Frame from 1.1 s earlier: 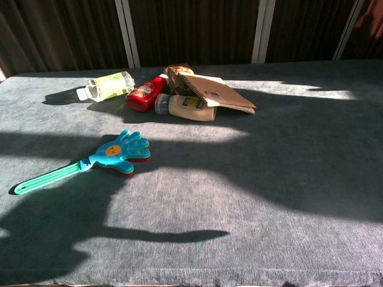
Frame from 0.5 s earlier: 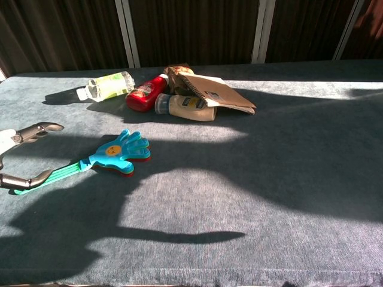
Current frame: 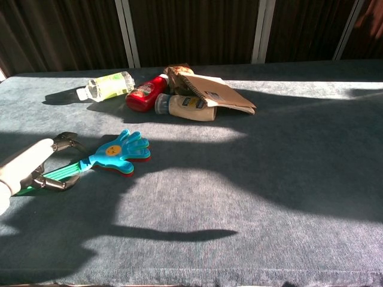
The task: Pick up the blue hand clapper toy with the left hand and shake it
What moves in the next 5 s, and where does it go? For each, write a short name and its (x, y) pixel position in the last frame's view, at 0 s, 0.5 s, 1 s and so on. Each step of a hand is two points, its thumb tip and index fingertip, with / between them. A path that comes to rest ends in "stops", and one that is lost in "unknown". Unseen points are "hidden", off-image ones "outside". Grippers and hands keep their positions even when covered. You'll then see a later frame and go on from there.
blue hand clapper toy with green handle: (99, 159) (99, 159) (99, 158) (101, 159) (100, 156) (101, 141) hidden hidden (75, 91) hidden (73, 98)
five-fingered robot hand: (78, 176)/(86, 151) (85, 172)/(93, 154) (89, 172)/(95, 152) (90, 170)/(94, 155) (89, 165)/(94, 151) (87, 152)/(92, 138) outside outside (49, 117)/(58, 88) outside (53, 118)/(59, 98)

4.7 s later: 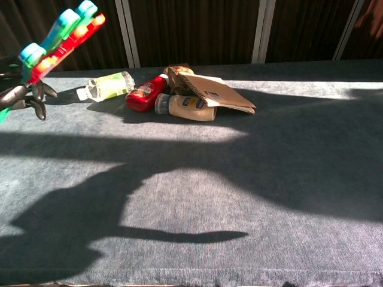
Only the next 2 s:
blue hand clapper toy with green handle: (48, 58) (90, 125) (115, 169) (116, 176) (116, 176)
five-fingered robot hand: (29, 88)/(32, 65) (68, 137)/(76, 121) (89, 170)/(105, 145) (86, 175)/(108, 132) outside

